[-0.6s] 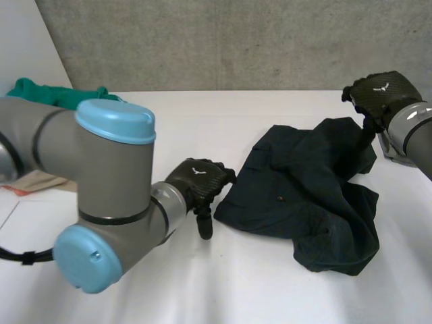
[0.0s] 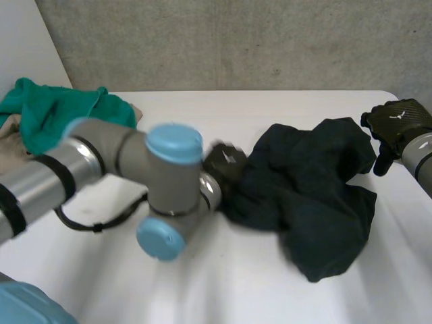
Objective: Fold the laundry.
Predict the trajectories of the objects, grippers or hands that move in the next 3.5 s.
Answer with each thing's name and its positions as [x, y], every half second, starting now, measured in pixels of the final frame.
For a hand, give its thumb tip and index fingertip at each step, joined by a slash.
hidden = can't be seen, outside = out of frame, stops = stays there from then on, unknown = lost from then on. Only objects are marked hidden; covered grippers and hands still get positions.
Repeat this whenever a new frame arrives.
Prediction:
dark navy shorts: [306, 192] [269, 187] [233, 183] [230, 184] [252, 187] [246, 141] [240, 94] [235, 57]
left black-gloved robot hand: [236, 197]/[248, 173] [220, 175]/[242, 139] [205, 154]/[236, 106] [175, 179]/[200, 137] [159, 223]/[192, 163] outside outside outside
right black-gloved robot hand: [379, 171]/[365, 122] [351, 191]/[327, 143] [323, 211]/[290, 164] [299, 196]/[285, 177] [322, 169]/[313, 155] outside outside outside

